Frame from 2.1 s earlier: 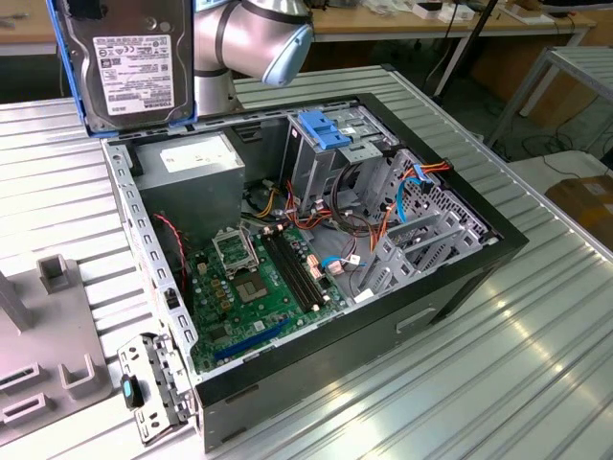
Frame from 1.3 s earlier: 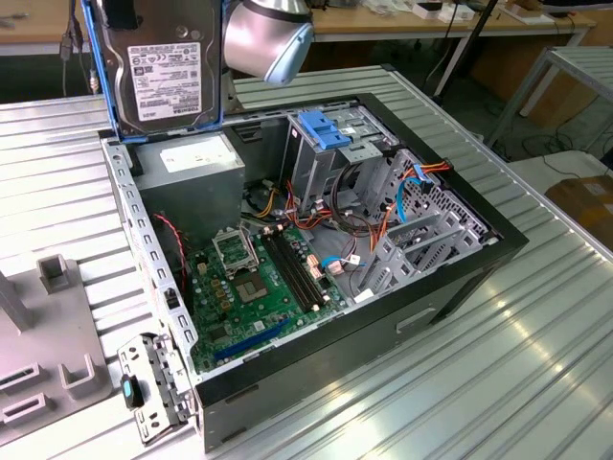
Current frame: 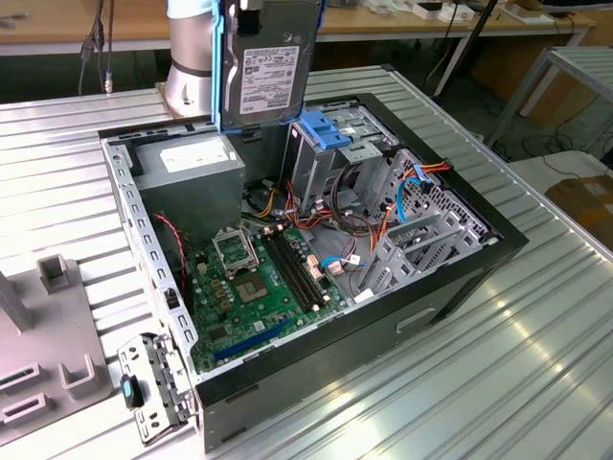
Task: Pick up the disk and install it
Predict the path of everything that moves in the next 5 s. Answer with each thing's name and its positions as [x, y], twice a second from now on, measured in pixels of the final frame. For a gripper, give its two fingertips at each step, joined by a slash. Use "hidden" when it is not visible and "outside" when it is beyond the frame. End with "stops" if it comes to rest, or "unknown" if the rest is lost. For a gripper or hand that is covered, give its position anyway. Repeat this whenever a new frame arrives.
hard disk in blue caddy: [266, 58] [269, 59] [274, 63] [282, 74] [291, 84] [300, 94] [319, 117] [349, 123] [377, 128] [397, 140] [424, 156]
gripper: [237, 20]/[248, 34] [239, 20]/[250, 34] [239, 20]/[251, 34] [240, 20]/[251, 34] [256, 40]/[268, 55] [271, 60]/[285, 76] [287, 82]/[302, 100] [327, 91]/[343, 109] [360, 90]/[376, 107] [379, 106]/[396, 123] [407, 119]/[425, 137]

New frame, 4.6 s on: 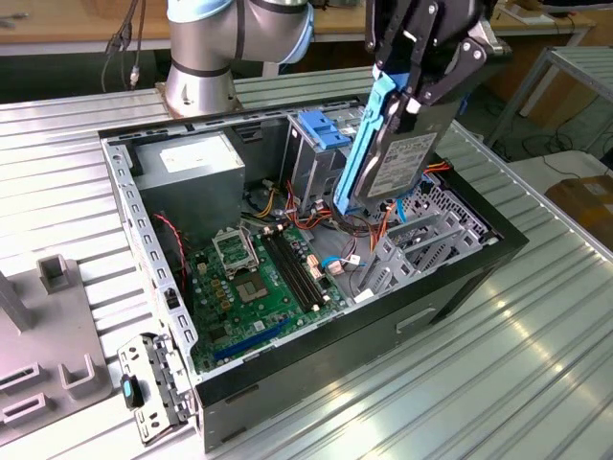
hard disk in blue caddy: [401, 142] [430, 159] [447, 168] [456, 172] [455, 179] [453, 183] [451, 185] [450, 186] [449, 188] [447, 192] [443, 197]
gripper: [384, 112]/[402, 129] [413, 119]/[432, 137] [438, 136]/[457, 153] [445, 141]/[462, 159] [445, 150]/[463, 168] [442, 156]/[459, 173] [442, 157]/[459, 174] [442, 157]/[459, 174] [439, 161]/[456, 178] [438, 165]/[454, 182] [436, 171]/[452, 188]

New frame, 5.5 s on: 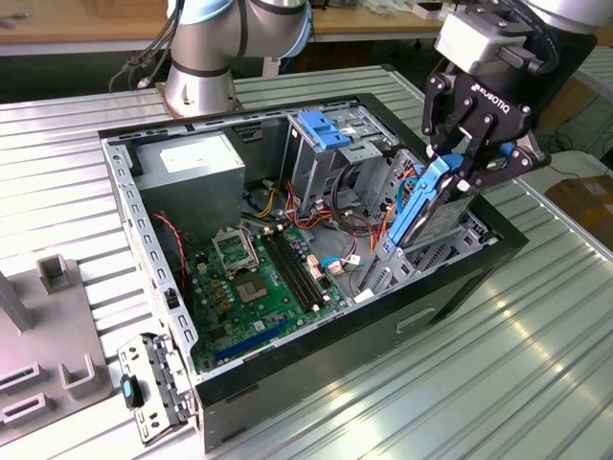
hard disk in blue caddy: [440, 203] [437, 208] [434, 213] [431, 218] [430, 222] [428, 225] [427, 228] [426, 229] [425, 232] [419, 240] [410, 253]
gripper: [433, 178]/[449, 196] [429, 187]/[445, 204] [426, 194]/[441, 211] [424, 199]/[439, 216] [421, 205]/[436, 222] [419, 210]/[433, 227] [418, 211]/[433, 228] [418, 210]/[433, 228] [416, 208]/[435, 230] stops

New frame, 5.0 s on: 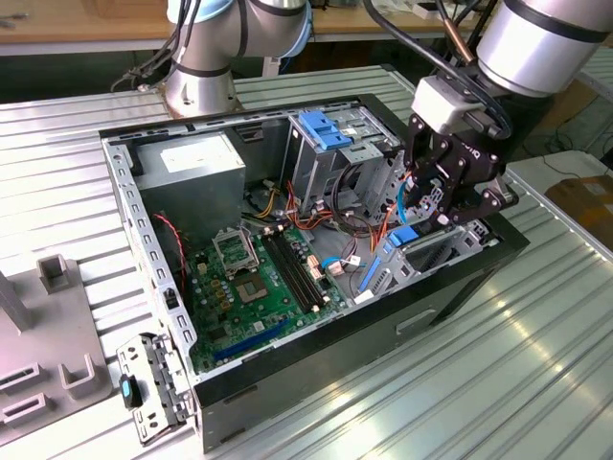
gripper: [415, 206]/[433, 227] [440, 209]/[443, 212] [449, 207]/[450, 208] [451, 206]/[452, 207] [463, 202]/[464, 203] [466, 198]/[467, 199] [465, 194]/[466, 195] [461, 189]/[462, 190] [451, 176]/[452, 177] [456, 174]/[457, 175] [456, 173]/[457, 174]

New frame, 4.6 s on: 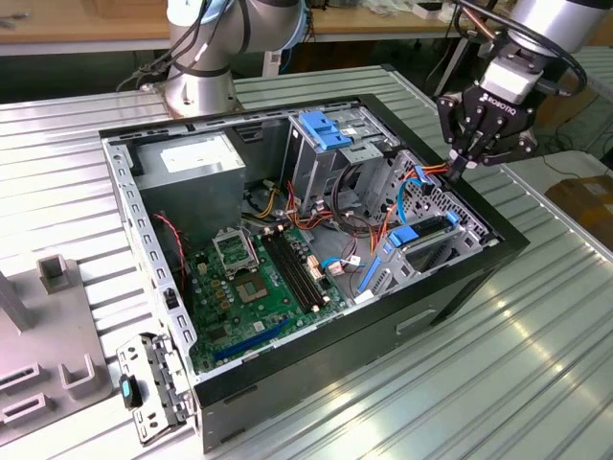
gripper: [456, 174]/[457, 175] [457, 173]/[457, 174] [460, 174]/[461, 174] [461, 173]/[462, 173] [467, 172]/[468, 172] [463, 172]/[474, 173] [460, 169]/[476, 171] [458, 166]/[474, 167] [457, 165]/[473, 164] [450, 163]/[465, 162] [449, 165]/[463, 163]

